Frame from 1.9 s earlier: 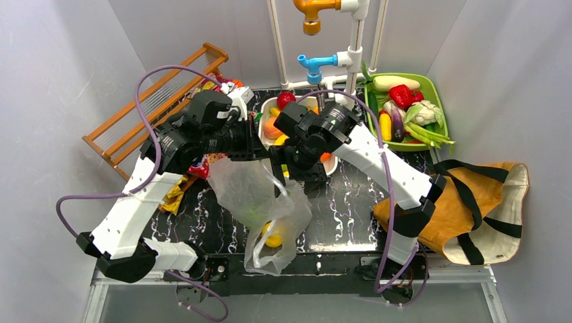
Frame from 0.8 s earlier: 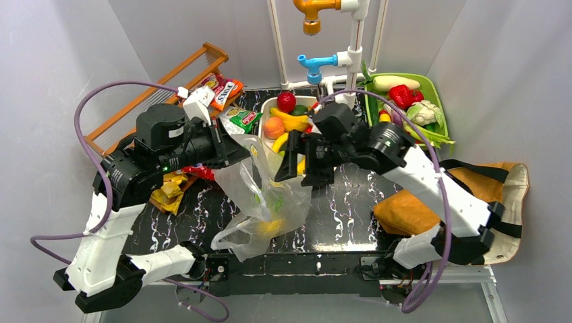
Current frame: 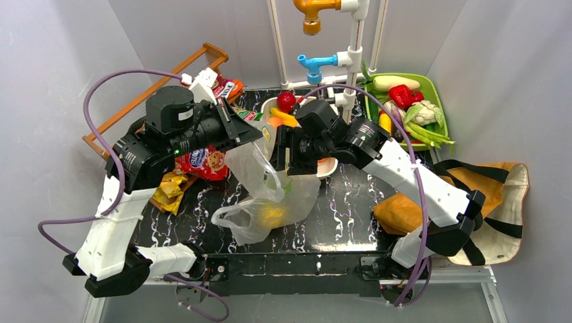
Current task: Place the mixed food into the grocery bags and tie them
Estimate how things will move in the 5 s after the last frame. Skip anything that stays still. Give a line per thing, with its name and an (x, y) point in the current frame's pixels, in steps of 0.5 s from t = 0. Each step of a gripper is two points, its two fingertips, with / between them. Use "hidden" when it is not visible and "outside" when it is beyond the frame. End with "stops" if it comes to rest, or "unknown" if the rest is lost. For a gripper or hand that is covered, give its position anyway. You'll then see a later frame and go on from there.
translucent plastic grocery bag: (266, 186) (265, 182) (258, 182) (255, 205) (256, 221) (252, 221) (256, 219) (259, 212) (256, 199) (233, 181) (240, 179)
yellow pear-shaped fruit: (272, 215) (277, 210) (280, 206) (277, 228) (275, 241) (269, 237) (275, 234) (277, 231) (275, 219) (244, 185) (257, 189)
robot's left gripper: (261, 133)/(262, 132) (250, 130)/(251, 129) (224, 144)/(225, 143) (188, 199)/(190, 199) (162, 191)/(192, 199) (237, 163)/(256, 175) (237, 163)/(257, 185) (253, 178)/(255, 179) (237, 150)/(239, 150) (236, 147)/(237, 147) (243, 142)/(244, 141)
robot's right gripper: (268, 169)/(287, 171) (271, 167)/(284, 168) (279, 171)/(280, 171) (266, 193)/(266, 193) (261, 194)/(261, 194) (264, 193)/(264, 193) (265, 190)/(265, 190) (265, 187)/(265, 187) (287, 159)/(293, 161) (286, 169)/(293, 170) (275, 190)/(285, 188)

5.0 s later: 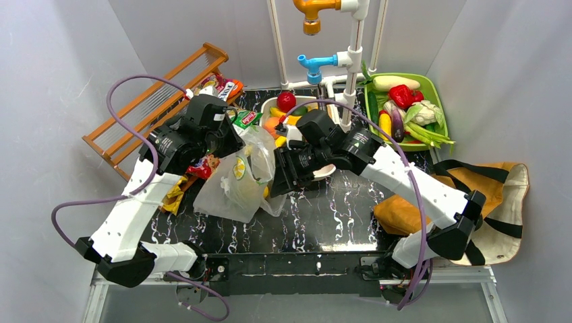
translucent plastic grocery bag: (240, 179) (245, 177) (245, 177) (245, 177) (243, 177) (251, 185) (258, 210) (252, 210) (251, 208) (254, 205) (257, 207)
yellow pear-shaped fruit: (257, 189) (254, 187) (254, 186) (254, 186) (253, 186) (265, 194) (289, 224) (281, 217) (276, 213) stops
robot's left gripper: (242, 143)/(244, 142) (242, 142)/(244, 141) (243, 142)/(244, 141) (243, 142)/(244, 142) (242, 142)/(244, 141) (245, 164)/(247, 164) (230, 198)/(234, 199) (220, 170)/(247, 182) (239, 160)/(256, 171) (241, 171)/(243, 172) (246, 175)/(247, 176)
robot's right gripper: (271, 193)/(279, 191) (293, 180)/(303, 177) (290, 183)/(300, 178) (282, 185)/(291, 180) (281, 184)/(283, 182) (290, 158)/(290, 158) (285, 149)/(285, 149) (276, 158)/(276, 158) (276, 157)/(276, 157) (275, 135)/(275, 135) (274, 127)/(286, 118)

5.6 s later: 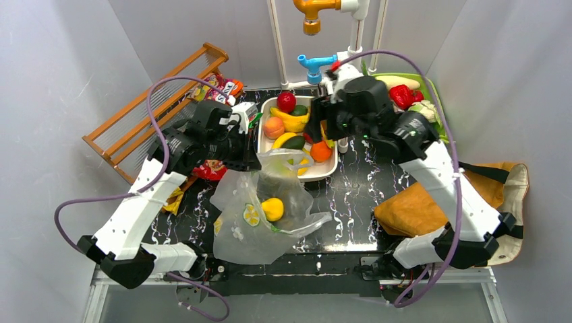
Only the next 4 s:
translucent plastic grocery bag: (262, 212) (261, 210) (260, 208) (259, 204) (259, 202) (259, 200) (261, 197) (264, 195) (266, 192)
purple eggplant: hidden hidden (396, 122) (396, 122) (395, 122) (394, 122) (394, 115) (394, 108) (393, 100)
robot's left gripper: (260, 167)/(261, 167) (262, 162)/(263, 162) (245, 154)/(246, 155) (239, 150)/(241, 150) (241, 149)/(242, 150) (238, 148)/(240, 148) (238, 146)/(240, 147) (245, 139)/(247, 140) (250, 139)/(252, 139)
robot's right gripper: (306, 128)/(328, 121) (363, 119)/(383, 126) (378, 118)/(394, 127) (395, 121)/(411, 130) (393, 119)/(409, 127) (390, 125)/(402, 131) (392, 128)/(397, 131) (391, 114)/(396, 117) (394, 102)/(399, 106)

